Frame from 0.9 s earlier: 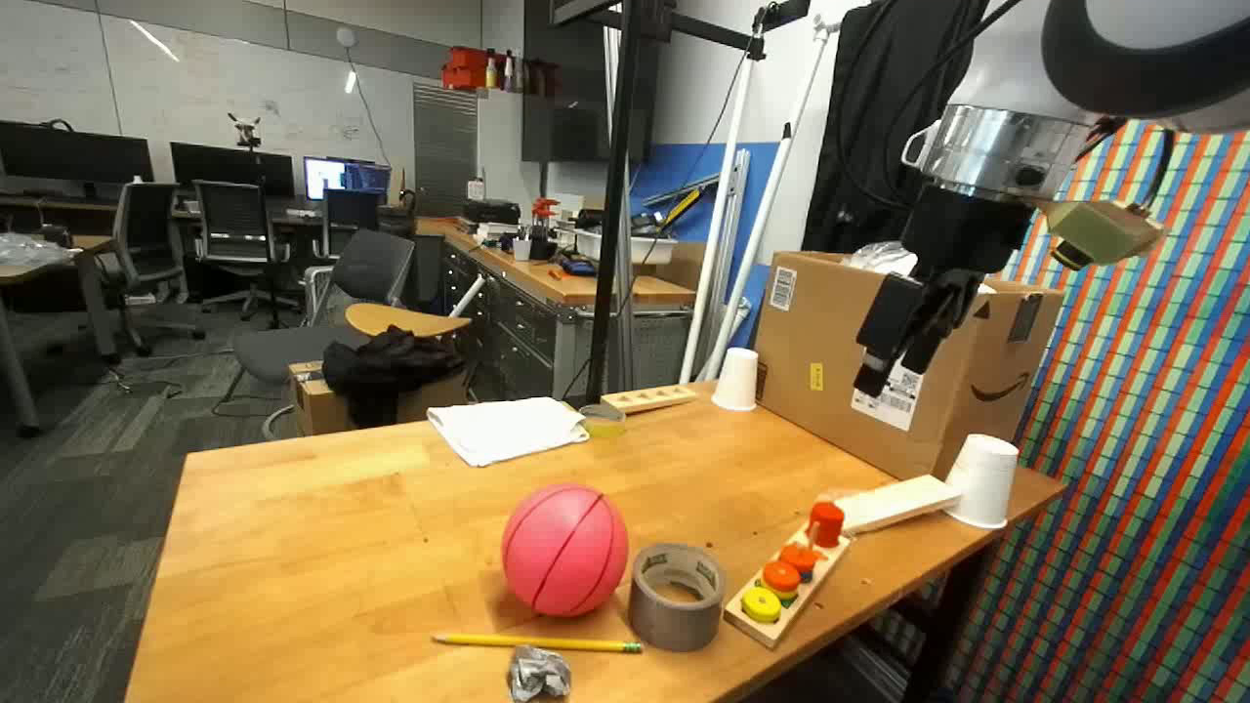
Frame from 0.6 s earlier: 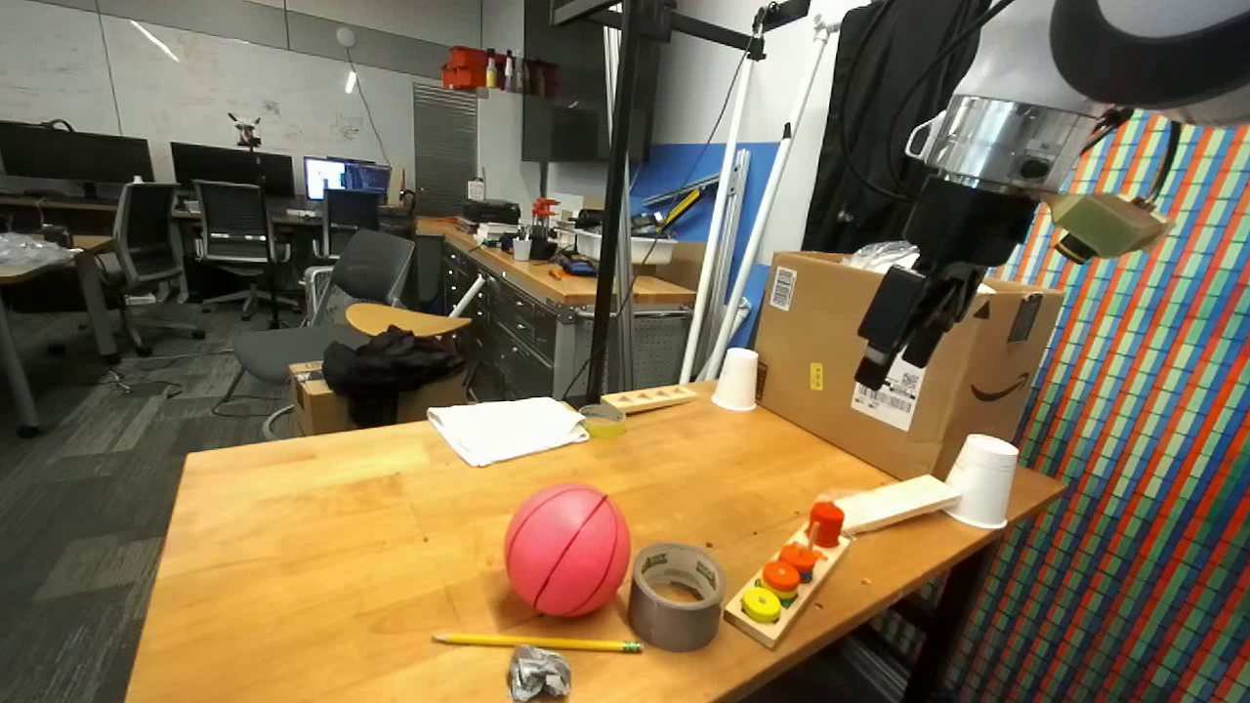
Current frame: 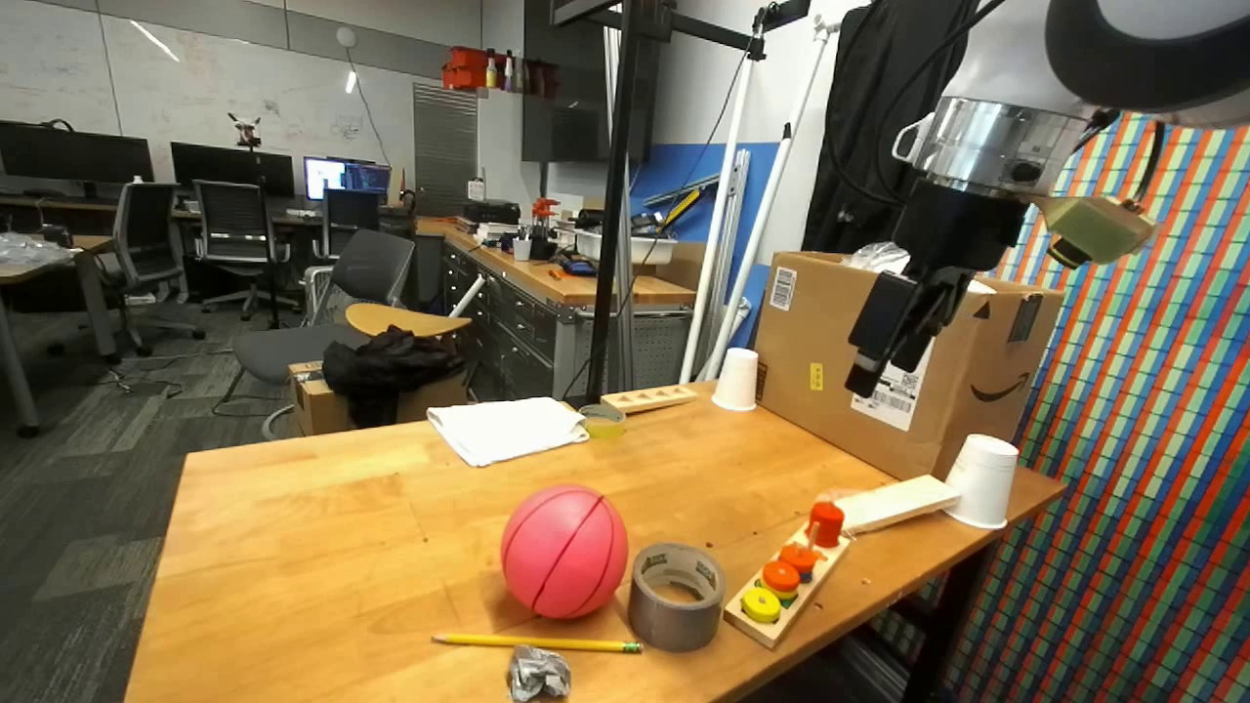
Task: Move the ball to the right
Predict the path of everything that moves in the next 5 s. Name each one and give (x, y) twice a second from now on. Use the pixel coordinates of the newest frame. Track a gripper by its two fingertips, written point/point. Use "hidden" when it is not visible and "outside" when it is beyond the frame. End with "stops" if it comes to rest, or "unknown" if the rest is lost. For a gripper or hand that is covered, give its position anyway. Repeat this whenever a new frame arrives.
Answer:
pink basketball: (564, 551) (564, 551) (564, 551) (564, 551) (581, 540) (605, 525) (629, 510) (689, 489) (755, 488) (774, 482) (779, 480)
gray duct tape roll: (676, 596) (676, 596) (676, 596) (676, 596) (683, 593) (693, 588) (703, 584) stops
gripper: (901, 366)/(860, 390) (806, 381)/(767, 422) (628, 443)/(567, 506) (496, 536)/(406, 601) (435, 616)/(326, 689) (452, 609)/(360, 659) (620, 485)/(586, 525) (705, 330)/(685, 380) (678, 389)/(641, 465) (738, 451)/(707, 524) (761, 464)/(735, 512)

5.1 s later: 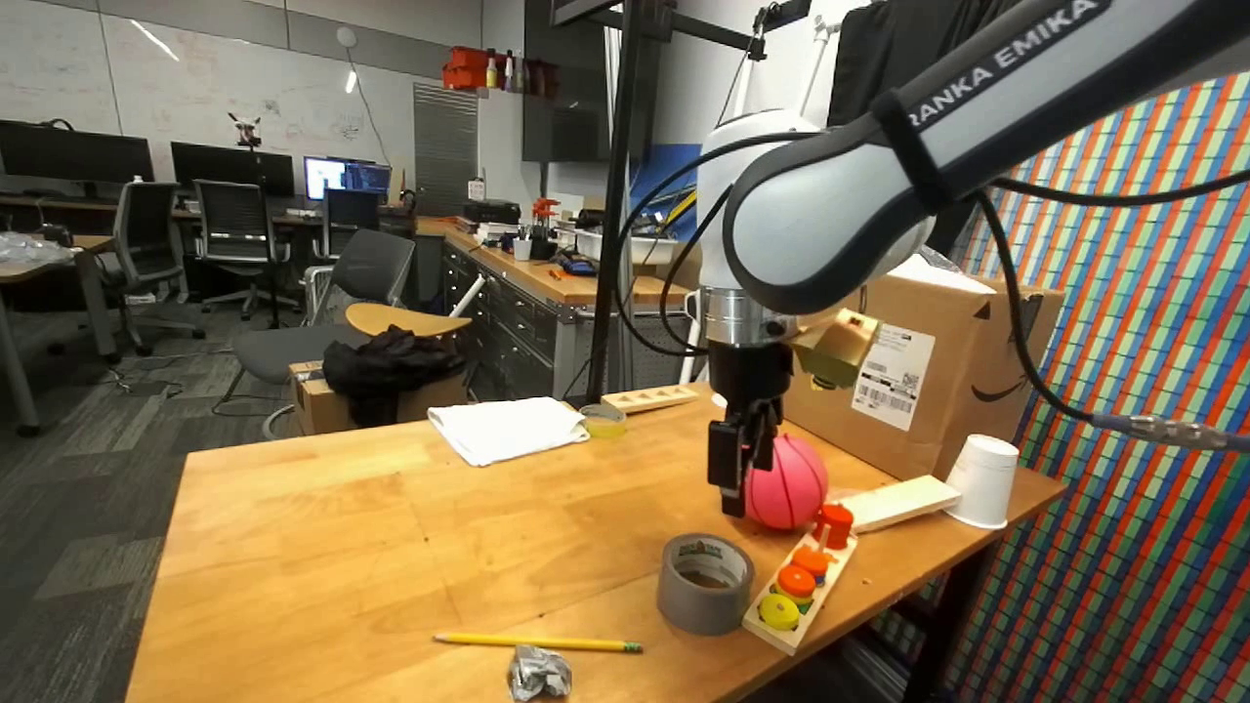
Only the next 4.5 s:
pink basketball: (779, 480) (779, 482) (779, 481) (785, 477) (783, 478) (781, 480) (782, 480) (785, 479) (810, 464) (835, 448)
gripper: (762, 468)/(736, 511) (767, 488)/(746, 500) (752, 493)/(733, 490) (766, 422)/(760, 438) (770, 343)/(766, 375) (761, 409)/(745, 444) (761, 460)/(741, 497) (771, 501)/(751, 539) (813, 376)/(800, 413) (825, 267)/(801, 309)

